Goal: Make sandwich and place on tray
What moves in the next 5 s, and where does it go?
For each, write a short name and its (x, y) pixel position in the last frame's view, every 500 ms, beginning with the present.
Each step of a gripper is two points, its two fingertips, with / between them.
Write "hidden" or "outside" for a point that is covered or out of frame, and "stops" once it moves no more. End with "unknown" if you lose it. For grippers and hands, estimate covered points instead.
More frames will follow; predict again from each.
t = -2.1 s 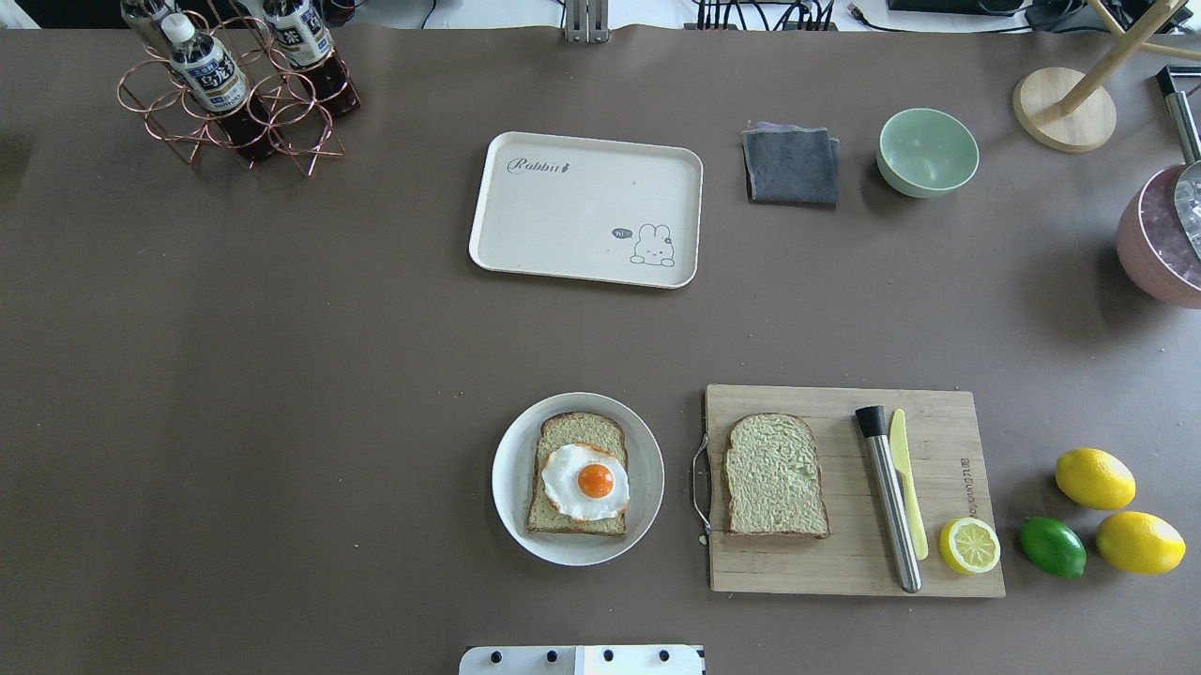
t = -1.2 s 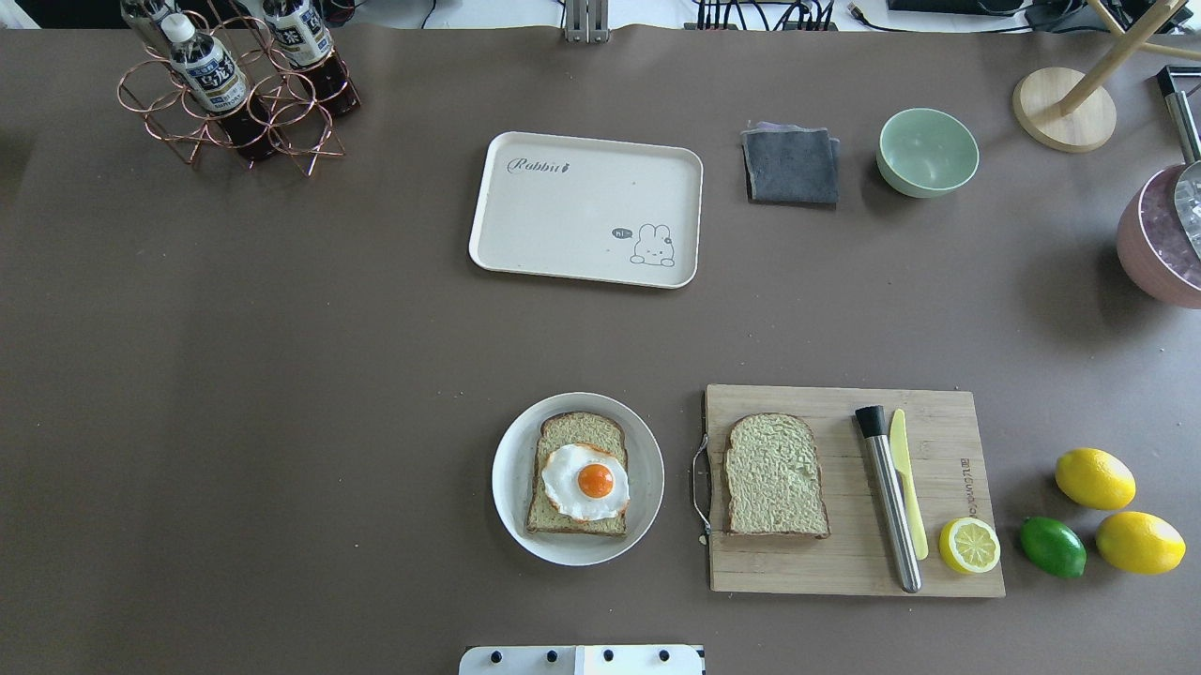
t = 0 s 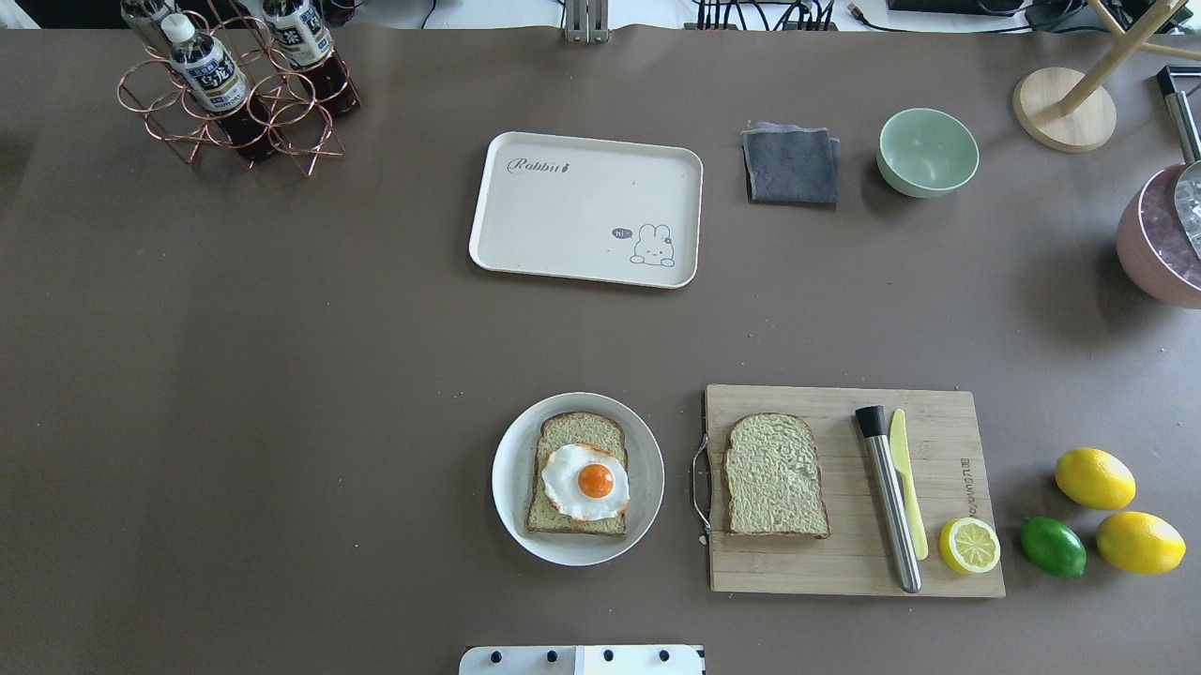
robot's left gripper: outside outside outside outside outside outside outside/(49, 82) (157, 109)/(223, 118) (257, 158)/(325, 160) (271, 161)/(341, 163) (274, 155)/(343, 157)
robot's right gripper: outside outside outside outside outside outside (1154, 225)/outside (1032, 259)/(1104, 263) (902, 353)/(971, 364) (821, 446)/(890, 458) (808, 492)/(859, 498)

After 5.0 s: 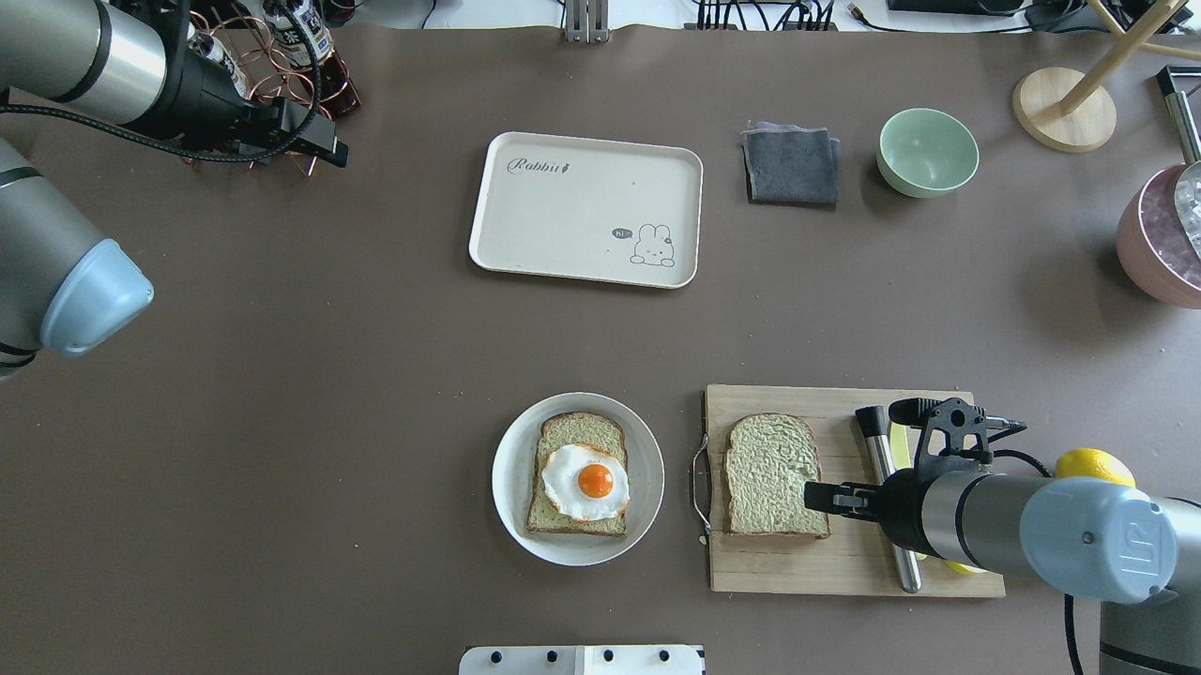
plain bread slice: (775, 476) (775, 476) (775, 476) (775, 477) (774, 477) (744, 465) (714, 452) (661, 452) (598, 457) (586, 461) (576, 465)
robot's right gripper: (807, 491)/(860, 497) (808, 498)/(856, 503) (799, 511)/(847, 516) (799, 520)/(838, 525) (812, 516)/(821, 517) (805, 495)/(812, 496) (755, 478)/(759, 479) (680, 474)/(684, 475) (631, 494)/(635, 495) (619, 503)/(622, 504) (618, 507)/(621, 508)

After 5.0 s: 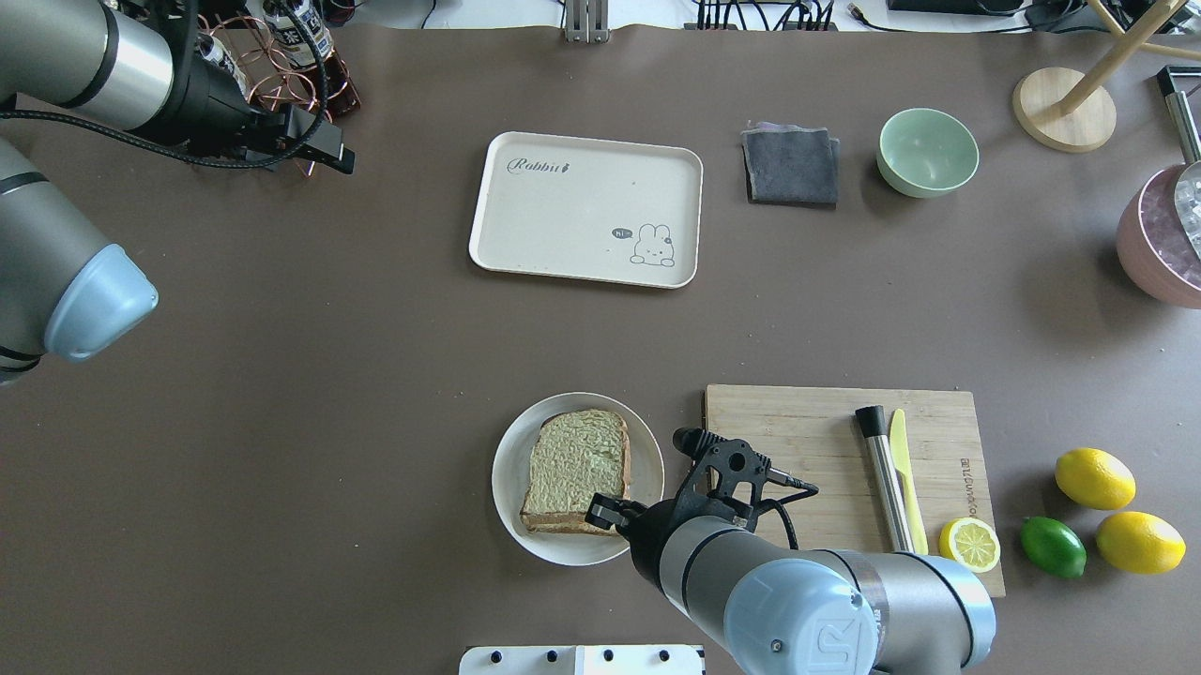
robot's left gripper: (282, 161)/(351, 164) (282, 161)/(351, 164) (286, 166)/(355, 168) (318, 206)/(387, 203) (372, 275)/(442, 269) (399, 331)/(466, 325) (418, 378)/(485, 371) (425, 427)/(489, 424) (459, 467)/(492, 468) (472, 482)/(502, 482) (486, 482)/(513, 482)
robot's right gripper: (617, 507)/(621, 508) (615, 505)/(639, 511) (614, 449)/(682, 466) (732, 316)/(806, 328) (907, 203)/(982, 196) (1088, 158)/(1166, 139) outside outside outside outside outside

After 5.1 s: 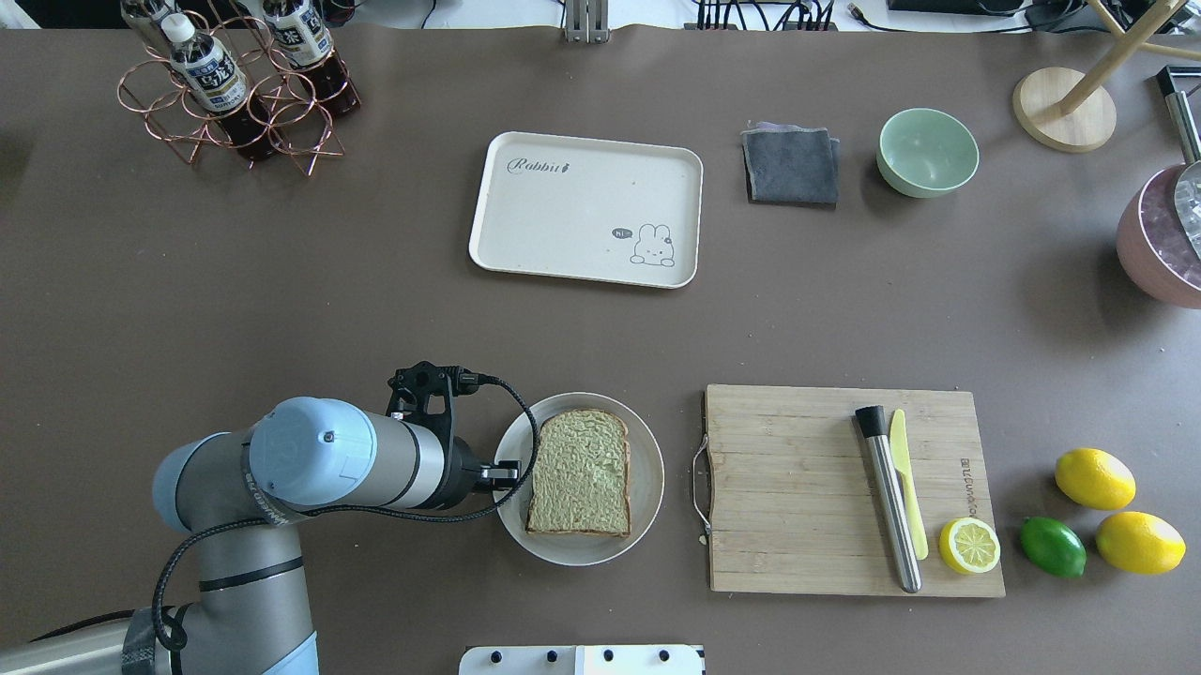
plain bread slice: (580, 472) (580, 471) (582, 442) (585, 354) (587, 285) (590, 219) (594, 174) (599, 180) (606, 202) stops
white round plate: (578, 478) (578, 477) (580, 448) (582, 359) (583, 292) (586, 227) (589, 181) (594, 186) (604, 214) stops
bread slice with brown crust: (578, 474) (578, 473) (580, 446) (584, 357) (585, 290) (587, 227) (591, 183) (596, 188) (606, 210) stops
robot's left gripper: (490, 481)/(515, 481) (502, 477)/(505, 477) (503, 430)/(505, 430) (500, 355)/(502, 355) (503, 257)/(505, 257) (510, 188)/(513, 187) (524, 188)/(526, 187) (536, 203)/(539, 202) (495, 195)/(541, 196) (415, 200)/(477, 200) (281, 211)/(352, 211)

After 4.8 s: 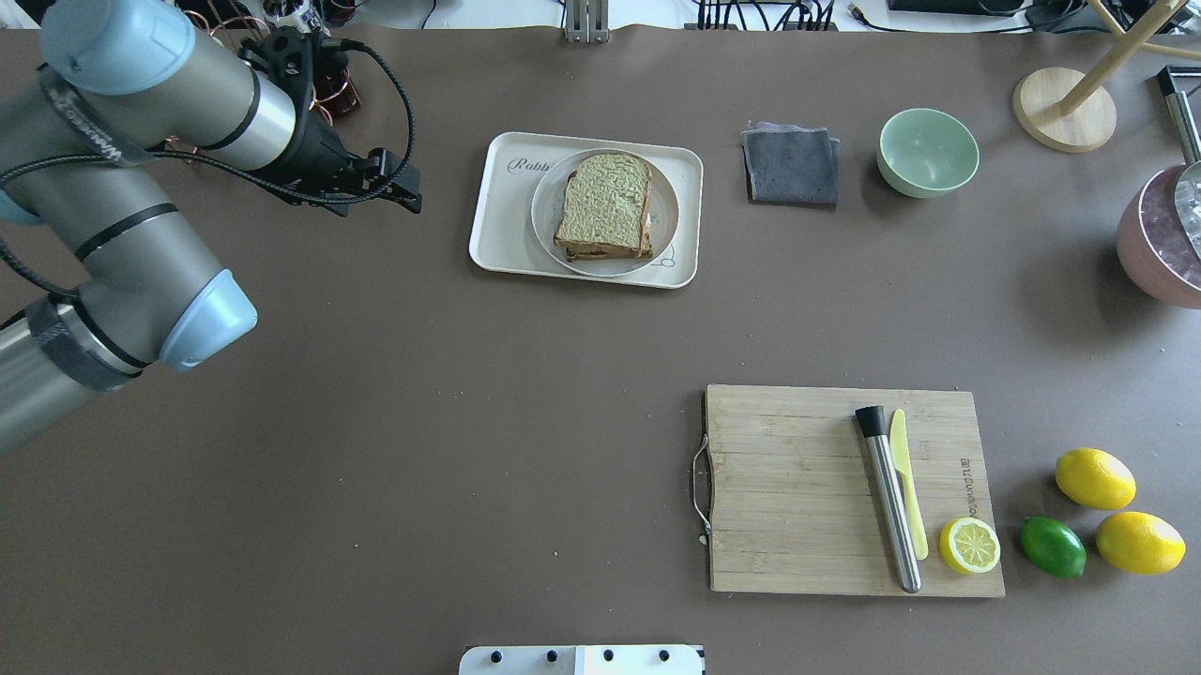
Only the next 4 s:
robot's left gripper: (340, 208)/(407, 206) (140, 222)/(212, 232) outside outside outside outside outside stops

